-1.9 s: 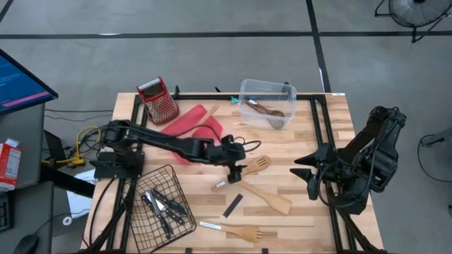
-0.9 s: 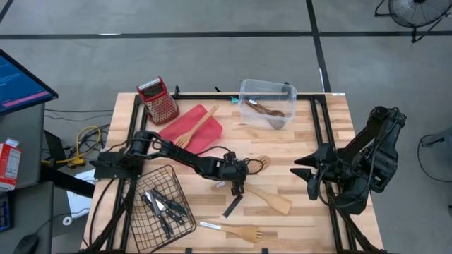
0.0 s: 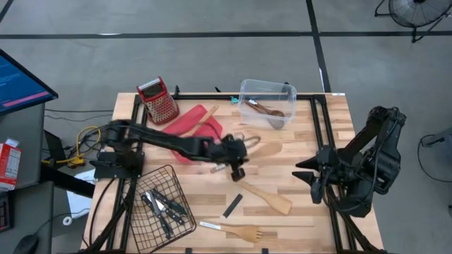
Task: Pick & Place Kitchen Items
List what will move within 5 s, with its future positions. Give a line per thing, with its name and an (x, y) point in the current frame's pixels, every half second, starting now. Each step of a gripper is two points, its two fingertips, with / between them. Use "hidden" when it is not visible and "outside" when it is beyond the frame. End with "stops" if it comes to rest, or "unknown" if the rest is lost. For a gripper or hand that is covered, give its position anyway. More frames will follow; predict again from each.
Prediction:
slotted wooden spoon: (250, 157) (222, 104) (164, 114) (206, 114) (234, 92) (233, 84) (227, 80) (229, 82) (237, 87) (239, 94) (240, 90)
robot's left gripper: (248, 157)/(249, 158) (217, 118)/(217, 120) (160, 128)/(157, 132) (201, 127)/(200, 131) (228, 98)/(229, 101) (212, 78)/(215, 80) (213, 80)/(215, 83) (219, 91)/(221, 94) (228, 97)/(230, 100) (230, 102)/(232, 104) (228, 103)/(233, 109)
robot's right gripper: (293, 173)/(296, 165) (293, 166)/(296, 157) (287, 153)/(292, 145) (286, 156)/(290, 148) (284, 157)/(289, 149) (281, 149)/(287, 142) (269, 135)/(278, 126) (253, 94)/(263, 84) (239, 89)/(247, 79) (235, 83)/(236, 82) (239, 79)/(240, 78)

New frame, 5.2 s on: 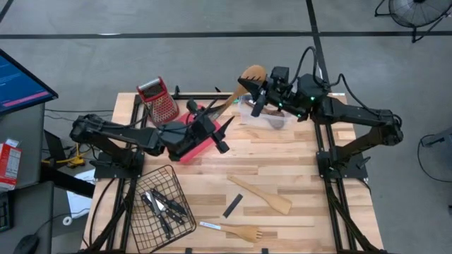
slotted wooden spoon: (241, 89) (250, 77) (268, 78) (271, 91) (269, 98) (272, 94) (283, 84) (289, 91) (289, 104) (286, 108) (278, 109)
robot's left gripper: (226, 104)/(234, 114) (210, 99)/(223, 111) (188, 94)/(200, 106) (176, 92)/(187, 103) stops
robot's right gripper: (239, 77)/(240, 76) (251, 65)/(251, 64) (264, 67)/(265, 66) (261, 71)/(262, 71) (256, 88)/(257, 87) (253, 82)/(254, 81) (262, 67)/(263, 66) (285, 83)/(286, 82) (277, 94)/(278, 93) (272, 97)/(273, 96) (264, 93)/(266, 91)

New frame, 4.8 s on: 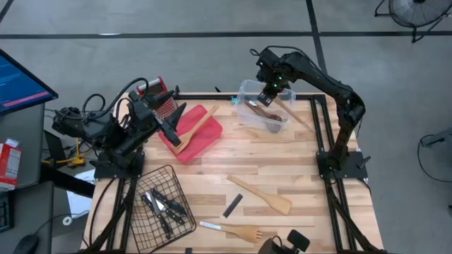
slotted wooden spoon: (285, 108) (268, 111) stops
flat wooden spatula: (263, 195) (263, 195) (263, 195) (263, 195) (263, 195) (263, 195) (263, 195) (264, 195) (265, 194) (266, 184) (269, 158)
robot's left gripper: (175, 91)/(186, 102) (175, 91)/(186, 102) (191, 109)/(199, 122) (230, 162)/(230, 175) (250, 171)/(248, 182) (251, 177)/(247, 190) (249, 180)/(244, 192) (244, 178)/(240, 188) (240, 181)/(238, 187) (240, 180)/(239, 181) (244, 163)/(244, 165)
robot's right gripper: (268, 95)/(270, 93) (259, 94)/(263, 88) (265, 91)/(271, 82) (272, 130)/(275, 119) (283, 163)/(284, 150) (283, 171)/(286, 157) (281, 171)/(285, 158) (281, 171)/(284, 157) (281, 170)/(284, 157) (281, 171)/(284, 157) (287, 175)/(288, 161)

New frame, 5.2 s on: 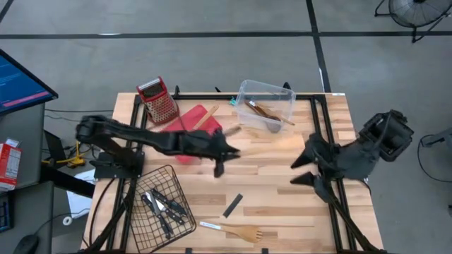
flat wooden spatula: (270, 147) (242, 106) (157, 85) (97, 96) (123, 87) (202, 61) (186, 44) (184, 56) (176, 62) (193, 87) (190, 98)
robot's left gripper: (240, 153)/(240, 155) (219, 123)/(219, 125) (165, 123)/(163, 126) (131, 140)/(128, 143) (146, 144)/(142, 147) (182, 86)/(184, 88) (164, 60)/(167, 62) (161, 65)/(164, 68) (172, 88)/(172, 91) (175, 137)/(172, 138) (157, 147)/(154, 150)
robot's right gripper: (291, 182)/(291, 167) (308, 215)/(303, 196) (297, 209)/(294, 190) (290, 202)/(289, 183) (287, 199)/(287, 181) (275, 177)/(279, 161) (254, 144)/(263, 134) (242, 146)/(251, 135) (255, 129)/(262, 117) (254, 132)/(260, 117) (253, 142)/(257, 127)

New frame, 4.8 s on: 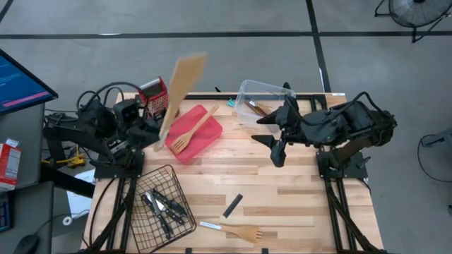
flat wooden spatula: (179, 90) (206, 110) (216, 111) (172, 53) (172, 45) (182, 69) (194, 100) (197, 114) (197, 120) (198, 123) (198, 124)
robot's left gripper: (164, 135)/(161, 137) (174, 163)/(172, 167) (188, 98)/(189, 100) (133, 57)/(137, 58) (147, 53)/(150, 55) (172, 94)/(175, 96) (182, 122)/(184, 123) (183, 133)/(184, 135) (181, 136)/(182, 138) (180, 136)/(184, 140) (195, 134)/(198, 144)
robot's right gripper: (252, 135)/(257, 120) (252, 140)/(256, 126) (248, 123)/(254, 110) (247, 104)/(256, 95) (248, 106)/(256, 96) (252, 117)/(259, 106) (252, 119)/(258, 107) (251, 119)/(258, 107) (251, 118)/(258, 106) (251, 118)/(258, 106) (256, 125)/(261, 113)

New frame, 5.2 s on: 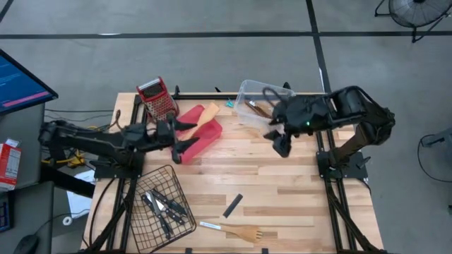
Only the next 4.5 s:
wooden fork with white label: (234, 231) (234, 231) (234, 231) (235, 229) (236, 225) (237, 220) (236, 211) (234, 199) (250, 166) (293, 164)
flat black strip: (233, 205) (233, 205) (233, 205) (233, 205) (233, 205) (234, 203) (237, 200) (240, 195) stops
robot's left gripper: (198, 126)/(200, 138) (182, 117)/(180, 132) (159, 117)/(152, 134) (151, 116)/(144, 132) (151, 116)/(144, 131) (152, 116)/(144, 132) (151, 115)/(143, 131) (138, 109)/(130, 125) (119, 100)/(109, 115) (124, 103)/(114, 118)
robot's right gripper: (263, 135)/(268, 123) (268, 199)/(268, 184) (233, 228)/(234, 213) (223, 241)/(222, 227) (228, 228)/(229, 215) (232, 219)/(233, 211) (231, 216)/(232, 212) (232, 200)/(233, 195) (249, 171)/(250, 165) (294, 170)/(290, 162)

